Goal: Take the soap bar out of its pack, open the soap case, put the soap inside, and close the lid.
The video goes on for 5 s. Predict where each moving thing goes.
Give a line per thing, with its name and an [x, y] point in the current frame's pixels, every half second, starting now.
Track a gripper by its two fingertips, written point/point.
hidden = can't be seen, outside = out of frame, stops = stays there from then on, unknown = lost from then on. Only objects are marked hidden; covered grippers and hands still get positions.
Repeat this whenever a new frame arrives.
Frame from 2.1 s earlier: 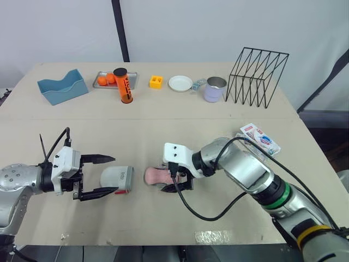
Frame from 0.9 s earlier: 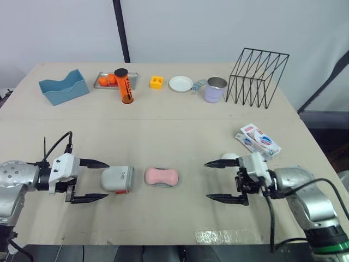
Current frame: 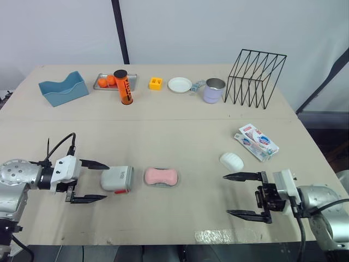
left gripper: [110, 168]/[107, 196] [112, 168]/[110, 195] [114, 169]/[112, 194] [116, 169]/[115, 193] [117, 169]/[116, 192] [117, 170]/[115, 194] [117, 170]/[116, 195] stops
right gripper: [222, 177]/[226, 211] [222, 176]/[226, 210] [221, 176]/[225, 210] [221, 176]/[224, 210] [221, 175]/[224, 209] [210, 171]/[213, 204] [189, 166]/[190, 196] [166, 161]/[164, 187] [165, 166]/[161, 190] [164, 167]/[160, 191] [162, 169]/[160, 186]

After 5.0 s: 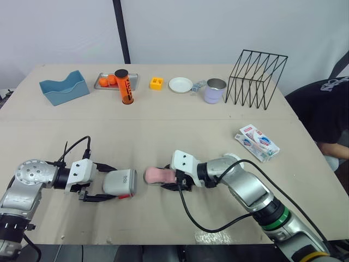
pink soap bar: [161, 175] [167, 175] [161, 176] [154, 175] [149, 174] [145, 174] stops
gray inner soap tray: [161, 177] [166, 177] [161, 179] [153, 176] [149, 176] [145, 175] stops
gray soap case with red latch: [120, 183] [123, 179] [131, 177] [136, 176] [138, 175] [140, 175] stops
left gripper: [119, 171]/[117, 195] [123, 166]/[121, 191] [130, 165]/[129, 189] [135, 164]/[134, 189] [137, 164]/[137, 188] [139, 163]/[139, 187] stops
right gripper: [162, 169]/[160, 186] [168, 166]/[168, 186] [162, 168]/[162, 188] [157, 166]/[156, 185] [156, 164]/[155, 186] [157, 162]/[157, 186] [167, 161]/[166, 182] [164, 169]/[163, 177] [165, 171]/[165, 173] [178, 171]/[178, 173] [205, 174]/[205, 176]

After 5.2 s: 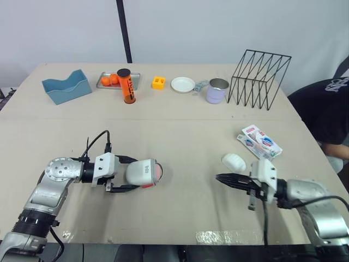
pink soap bar: [146, 172] [150, 169] [157, 165] [162, 164] [168, 164] [172, 164] [172, 164] [172, 163] [172, 164] [176, 164] [183, 156]
gray inner soap tray: [146, 173] [150, 170] [157, 166] [163, 166] [169, 165] [173, 165] [173, 165] [173, 165] [173, 165] [177, 165] [183, 157]
gray soap case with red latch: [142, 172] [146, 169] [153, 166] [158, 165] [163, 165] [167, 164] [167, 164] [167, 164] [167, 165] [172, 165] [179, 158]
left gripper: [140, 161]/[140, 186] [144, 158]/[144, 182] [150, 153]/[151, 178] [156, 152]/[156, 178] [161, 151]/[162, 178] [165, 151]/[166, 177] [165, 151]/[166, 177] [165, 150]/[166, 177] [165, 150]/[166, 178] [157, 151]/[159, 179] [156, 145]/[160, 169]
right gripper: [215, 175]/[215, 177] [226, 183]/[226, 188] [218, 179]/[217, 195] [202, 174]/[200, 188] [186, 170]/[183, 180] [173, 166]/[169, 174] [173, 166]/[168, 173] [172, 165]/[168, 172] [172, 166]/[168, 173] [177, 166]/[173, 174] [184, 152]/[182, 168]

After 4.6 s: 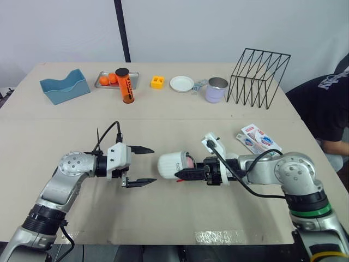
pink soap bar: [177, 164] [184, 154] [183, 160] [183, 161] [182, 160] [182, 160] [182, 160] [182, 160] [178, 158] [169, 155] [166, 165]
gray inner soap tray: [178, 165] [184, 155] [183, 161] [183, 161] [182, 160] [182, 160] [182, 161] [182, 161] [178, 159] [169, 155] [166, 165]
gray soap case with red latch: [173, 165] [180, 156] [180, 162] [180, 163] [180, 162] [180, 161] [180, 161] [180, 161] [176, 160] [168, 156] [165, 166]
left gripper: [155, 152]/[157, 179] [156, 143]/[161, 166] [170, 147]/[176, 170] [177, 147]/[184, 170] [183, 146]/[189, 168] [183, 147]/[189, 166] [183, 149]/[188, 165] [182, 149]/[187, 166] [177, 147]/[181, 164] [166, 144]/[173, 159] [163, 154]/[170, 171]
right gripper: [178, 166]/[174, 175] [185, 148]/[184, 166] [188, 154]/[188, 171] [187, 153]/[188, 170] [186, 151]/[187, 168] [185, 151]/[187, 167] [185, 151]/[187, 167] [186, 150]/[186, 171] [190, 145]/[188, 170] [215, 142]/[207, 163] [251, 153]/[237, 172]

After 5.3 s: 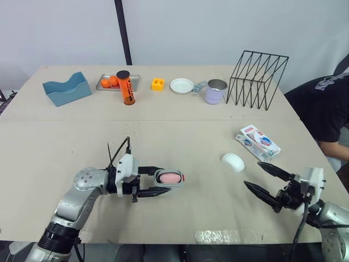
white soap case lid: [233, 163] [233, 163] [233, 163] [233, 163] [233, 163] [228, 159] [211, 156] [183, 167] [174, 172] [176, 174] [177, 175]
left gripper: [167, 170]/[171, 189] [167, 170]/[170, 189] [168, 169]/[171, 188] [170, 169]/[173, 188] [170, 169]/[174, 189] [171, 169]/[175, 189] [172, 169]/[176, 189] [174, 170]/[177, 188] stops
right gripper: [257, 163]/[243, 181] [251, 162]/[238, 179] [242, 157]/[229, 172] [237, 154]/[222, 168] [235, 156]/[223, 167] [230, 152]/[222, 163] [212, 148]/[207, 163] [182, 157]/[182, 176] [172, 163]/[173, 182] [174, 164]/[175, 184] [174, 164]/[175, 185]

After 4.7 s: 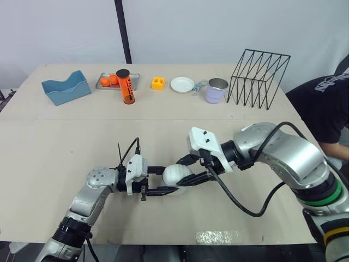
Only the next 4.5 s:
right gripper: [174, 164]/[176, 185] [174, 164]/[175, 185] [174, 164]/[175, 185] [174, 164]/[175, 185] [174, 164]/[175, 185] [175, 165]/[176, 195] [183, 168]/[184, 198] [198, 171]/[198, 197] [223, 171]/[221, 197] [248, 172]/[243, 198]

